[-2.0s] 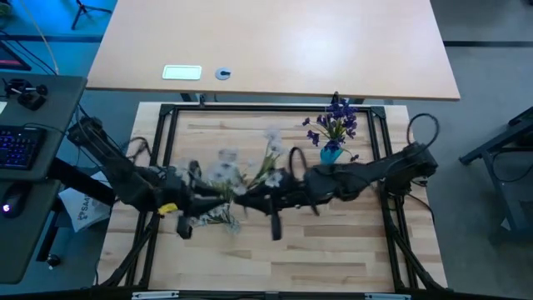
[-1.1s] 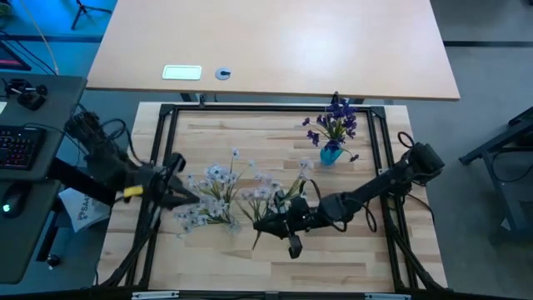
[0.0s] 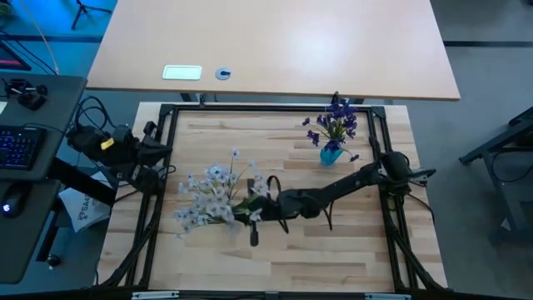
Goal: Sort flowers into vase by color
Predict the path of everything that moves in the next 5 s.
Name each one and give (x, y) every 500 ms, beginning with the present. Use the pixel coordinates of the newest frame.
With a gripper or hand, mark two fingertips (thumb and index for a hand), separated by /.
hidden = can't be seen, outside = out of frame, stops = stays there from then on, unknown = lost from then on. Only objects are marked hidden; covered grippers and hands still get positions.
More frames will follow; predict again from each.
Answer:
white flower sprig: (241, 203) (235, 198) (231, 198) (233, 199) (234, 202) stops
robot's left gripper: (173, 151)/(173, 151) (173, 149)/(173, 149) (173, 149)/(173, 149) (173, 149)/(173, 149) (174, 149)/(174, 149) (178, 147)/(178, 147) (192, 163)/(192, 163) (192, 164)/(192, 164) (205, 169)/(205, 169) (209, 162)/(209, 162) (209, 162)/(209, 162)
robot's right gripper: (221, 215)/(221, 215) (221, 210)/(221, 210) (219, 214)/(219, 214) (221, 214)/(221, 212) (226, 217)/(228, 202) (254, 206)/(255, 187) (277, 177)/(281, 160) (275, 169)/(281, 154) (278, 174)/(283, 160) (322, 177)/(324, 172) (337, 179)/(337, 179)

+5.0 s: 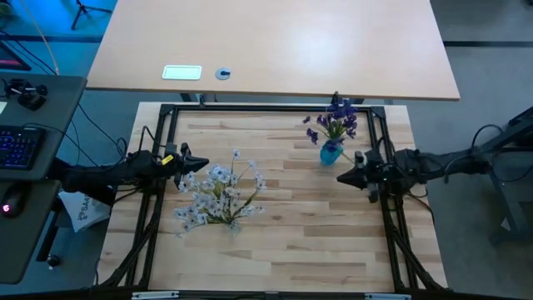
robot's left gripper: (209, 162)/(209, 162) (209, 162)/(209, 162) (209, 162)/(209, 162) (209, 162)/(209, 162) (209, 162)/(209, 162) (208, 161)/(208, 161) (209, 163)/(209, 163) (209, 169)/(209, 169) (209, 175)/(209, 175) stops

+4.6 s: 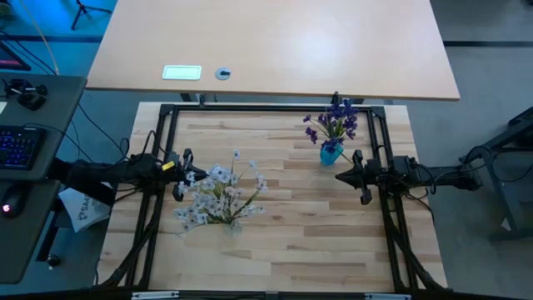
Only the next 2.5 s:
human hand: outside outside (0, 220)/(14, 208) (0, 214)/(12, 202) (0, 207)/(10, 194) (0, 200)/(8, 186)

